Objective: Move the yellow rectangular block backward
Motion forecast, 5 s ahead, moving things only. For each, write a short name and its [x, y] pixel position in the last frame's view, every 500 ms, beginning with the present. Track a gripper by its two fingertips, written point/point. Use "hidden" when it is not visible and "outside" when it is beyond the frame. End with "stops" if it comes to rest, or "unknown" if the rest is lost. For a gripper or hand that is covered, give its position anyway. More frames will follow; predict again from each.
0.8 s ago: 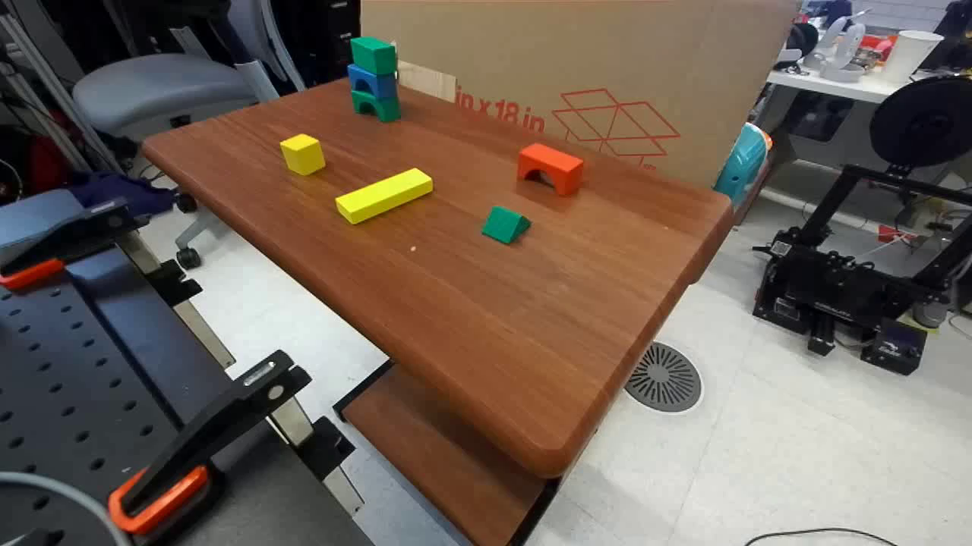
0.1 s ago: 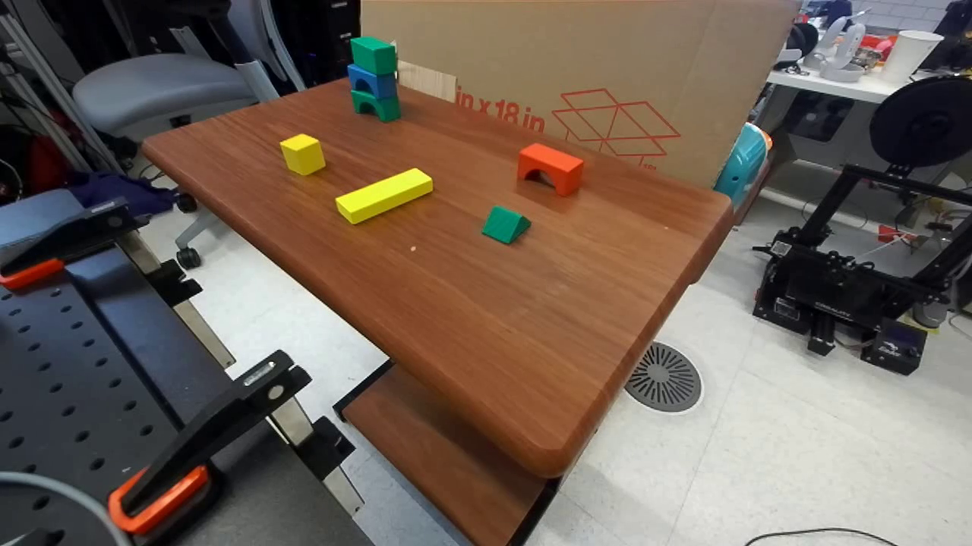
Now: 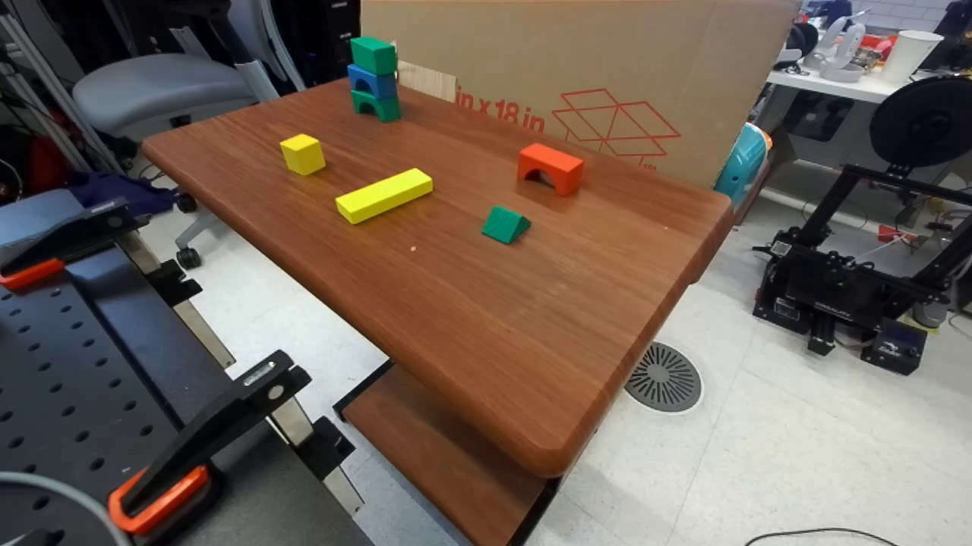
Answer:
long yellow rectangular block: [384, 196] [384, 196] [384, 196] [384, 196] [384, 196] [384, 196] [384, 196] [384, 196] [384, 196] [383, 192] [392, 163]
gripper: outside outside outside outside [345, 105]/[303, 50] [379, 163]/[344, 111] [407, 190]/[370, 147] [408, 201]/[372, 165] [407, 212]/[371, 178] [394, 207]/[373, 189] [398, 189]/[385, 178]

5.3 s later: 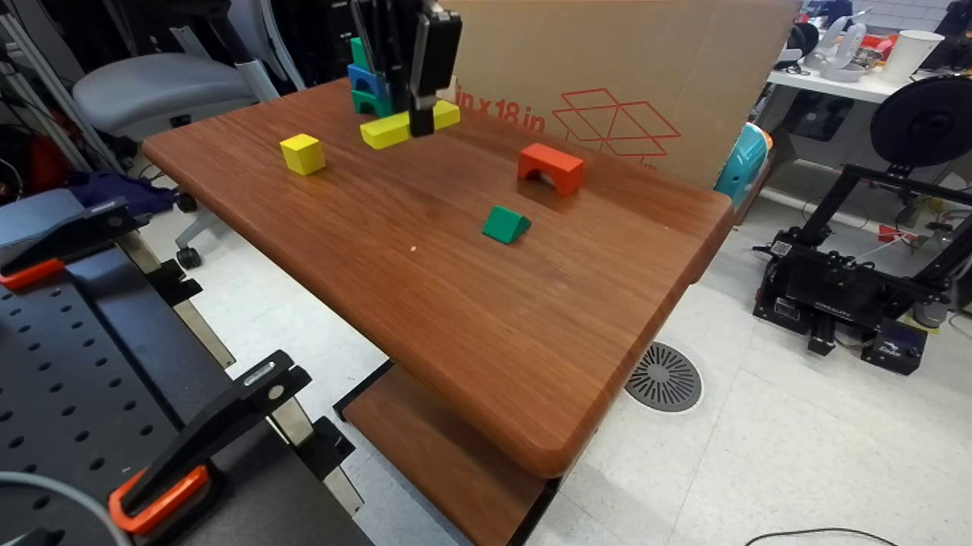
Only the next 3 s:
long yellow rectangular block: [410, 124] [449, 73] [467, 103] [478, 138] [480, 149] stops
gripper: [421, 136]/[406, 127] [465, 71]/[446, 65] [481, 115]/[462, 109] [492, 149]/[473, 143] [496, 155]/[471, 147] [527, 92]/[467, 80] outside

